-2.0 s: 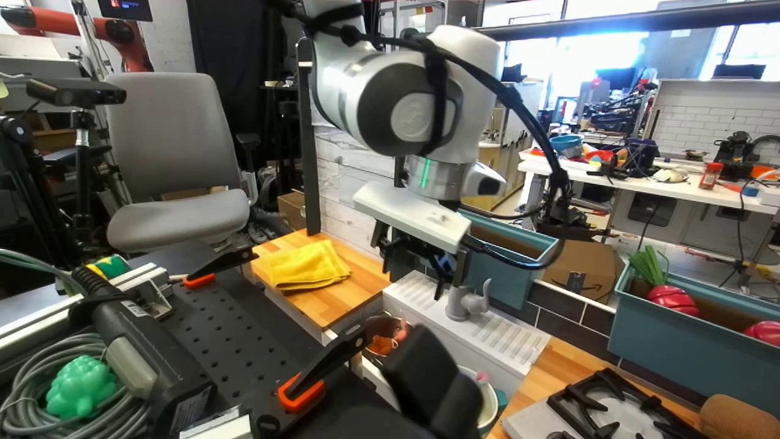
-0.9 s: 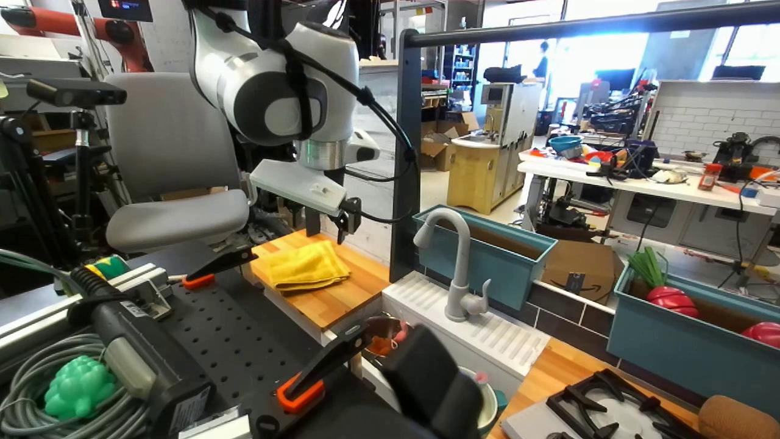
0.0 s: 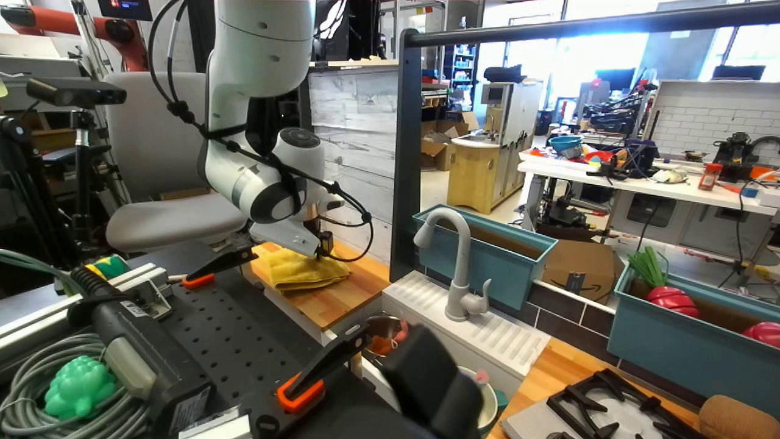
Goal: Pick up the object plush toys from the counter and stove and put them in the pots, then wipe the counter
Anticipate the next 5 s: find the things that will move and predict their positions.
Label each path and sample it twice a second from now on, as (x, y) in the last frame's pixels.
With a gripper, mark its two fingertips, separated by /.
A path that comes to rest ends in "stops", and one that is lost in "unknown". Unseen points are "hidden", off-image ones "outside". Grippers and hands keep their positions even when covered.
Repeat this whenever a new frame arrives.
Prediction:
yellow cloth: (305, 267) (300, 274) (301, 280) (296, 273) (291, 266) (319, 268) (333, 270) (309, 263) (292, 259) (299, 269) (297, 269)
gripper: (318, 258)/(288, 246) (315, 280)/(284, 266) (315, 285)/(283, 273) (349, 278)/(318, 265) (315, 276)/(286, 262) (316, 267)/(287, 254) (360, 280)/(331, 266) (320, 269)/(291, 257) (310, 263)/(282, 251) (337, 271)/(308, 264) (290, 277)/(264, 261)

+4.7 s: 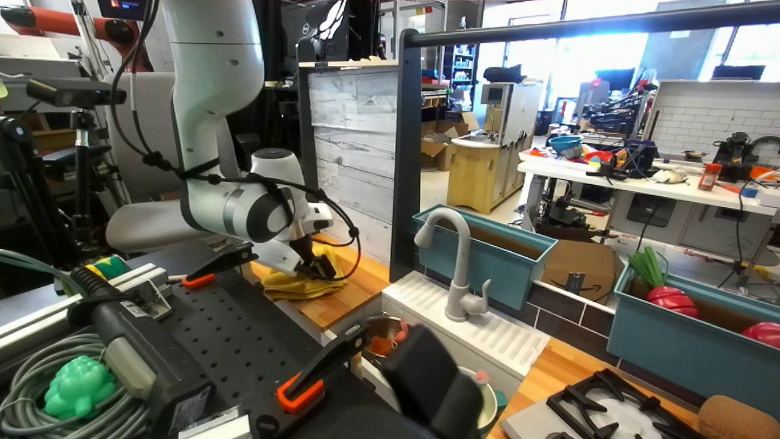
yellow cloth: (302, 274) (292, 264) (294, 268) (313, 288) (307, 278) (301, 268) (297, 260) (322, 262) (306, 257) (299, 257) (321, 271)
gripper: (320, 286)/(292, 276) (281, 266)/(260, 247) (312, 279)/(292, 259) (329, 298)/(305, 279) (310, 284)/(284, 267) (315, 274)/(289, 261) (311, 268)/(283, 261) (339, 269)/(312, 262) (326, 266)/(297, 258) (305, 263)/(277, 255) (337, 285)/(309, 272)

